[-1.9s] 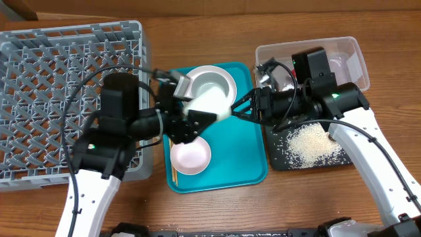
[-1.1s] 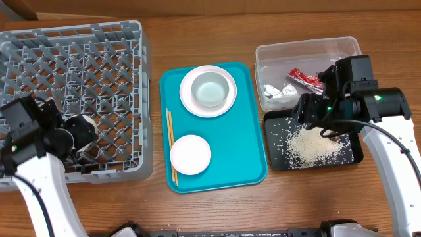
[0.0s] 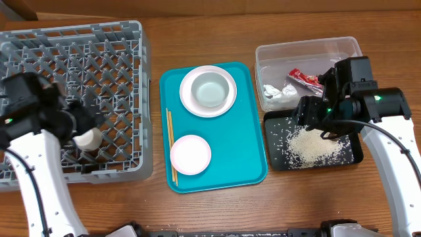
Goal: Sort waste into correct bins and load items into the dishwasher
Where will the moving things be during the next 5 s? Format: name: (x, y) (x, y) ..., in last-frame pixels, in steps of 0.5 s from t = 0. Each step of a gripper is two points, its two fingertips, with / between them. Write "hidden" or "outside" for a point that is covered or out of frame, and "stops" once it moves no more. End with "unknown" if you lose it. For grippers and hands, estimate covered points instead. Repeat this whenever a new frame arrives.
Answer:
pink bowl: (191, 155) (191, 155) (190, 153) (182, 139) (156, 104) (120, 72) (97, 64) (87, 71) (87, 77) stops
robot's left gripper: (75, 133)/(106, 114) (160, 119)/(193, 121) (201, 145)/(220, 151) (208, 151)/(208, 151) (183, 105)/(183, 105) (124, 67)/(124, 67) (108, 66)/(108, 66) (85, 85)/(86, 81) (74, 86)/(77, 75) (141, 78)/(162, 80) (210, 90)/(230, 105)
robot's right gripper: (294, 116)/(315, 121) (289, 115)/(321, 122) (289, 115)/(321, 122) (289, 116)/(321, 123) (289, 117)/(321, 124) (289, 117)/(321, 124) (289, 117)/(321, 124) (289, 116)/(321, 123) (289, 117)/(321, 124) (300, 123)/(335, 132) (305, 122)/(340, 133)

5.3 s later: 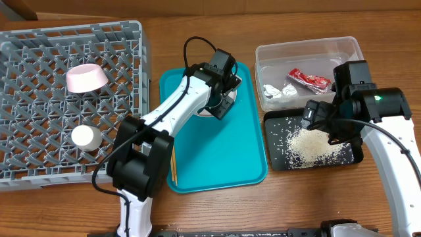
pale grey bowl: hidden hidden (157, 53) (132, 54) (126, 62) (130, 66) (131, 67) (131, 67) (137, 59) (120, 40) (122, 52)
robot's left gripper: (211, 103)/(223, 111) (217, 95)/(218, 95) (167, 51)/(167, 51) (134, 51)/(134, 51) (113, 63)/(114, 56) (121, 64)/(124, 57) (142, 57)/(162, 61) (141, 71)/(147, 72) (152, 64)/(152, 64) (124, 39)/(124, 39) (122, 51)/(122, 51)

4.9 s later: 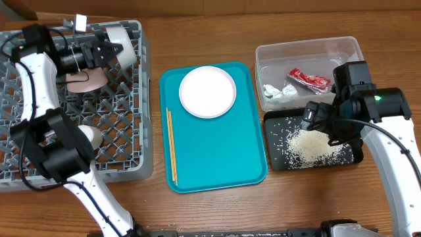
pale grey bowl: (122, 47) (123, 67) (120, 72) stops
wooden chopstick: (170, 145) (170, 145) (170, 145) (170, 145) (170, 145) (170, 145) (171, 145) (184, 142) (181, 143) (173, 144) (174, 143)
wooden chopstick: (173, 148) (173, 148) (173, 148) (173, 148) (173, 148) (173, 148) (174, 148) (188, 146) (192, 145) stops
robot's left gripper: (123, 47)/(123, 47) (111, 62)/(112, 58) (90, 59)/(101, 52) (96, 90)/(128, 78) (124, 118)/(161, 108) (164, 144)/(194, 137) (169, 149)/(198, 142) (176, 148)/(194, 144) (175, 144)/(194, 140) (170, 148)/(189, 145) (171, 154)/(187, 151)

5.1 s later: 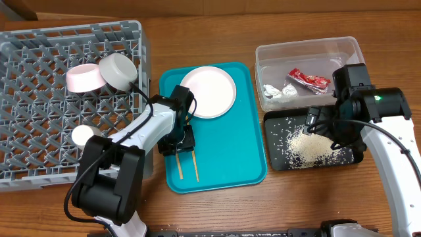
wooden chopstick: (175, 143) (179, 142) (166, 112) (130, 98) hidden hidden hidden hidden hidden hidden hidden
wooden chopstick: (192, 145) (191, 145) (191, 145) (191, 145) (191, 145) (191, 145) (185, 141) (162, 125) (139, 109) (136, 111) hidden
robot's left gripper: (174, 153)/(185, 151) (179, 153)/(179, 153) (165, 120)/(165, 120) (128, 111)/(134, 111) (143, 119)/(161, 115) (182, 142)/(200, 138) (188, 150)/(193, 149) (184, 150)/(184, 150) (139, 114)/(139, 114) (126, 115)/(145, 112) (187, 97)/(207, 104)

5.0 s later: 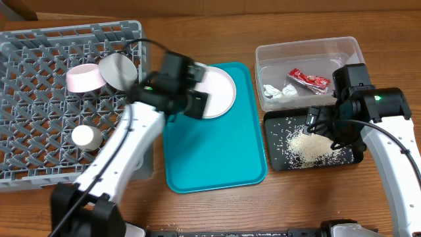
pale pink plate: (208, 92) (206, 96) (193, 110) (183, 97) (159, 93) (146, 93) (137, 106) (137, 108) stops
robot's left gripper: (187, 97)/(207, 104) (205, 113)/(223, 123) (211, 128)/(213, 129) (211, 106)/(212, 106) (179, 86)/(179, 86) (162, 86)/(162, 86) (141, 100)/(146, 93) (121, 100)/(136, 89) (88, 139)/(120, 121) (84, 152)/(121, 136) (83, 169)/(122, 154)
robot's right gripper: (309, 130)/(345, 141) (309, 130)/(345, 141) (309, 130)/(345, 140) (309, 130)/(345, 141) (309, 131)/(345, 141) (309, 131)/(345, 142) (309, 132)/(345, 142) (300, 114)/(334, 125) (278, 100)/(310, 102) (293, 114)/(327, 118) (305, 126)/(341, 130)

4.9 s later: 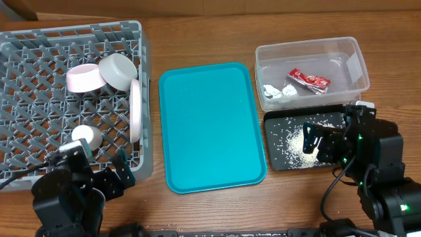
robot's left gripper: (82, 167)/(122, 152) (85, 173)/(124, 159) (85, 173)/(124, 159) (86, 174)/(125, 159) (86, 174)/(125, 159) (86, 174)/(125, 159) (86, 174)/(125, 160) (105, 153)/(143, 148) (121, 131)/(158, 135) (130, 137)/(165, 142) (130, 137)/(165, 142)
robot's right gripper: (305, 126)/(341, 130) (303, 125)/(339, 130) (317, 116)/(354, 123) (325, 122)/(359, 123) (310, 132)/(343, 132) stops

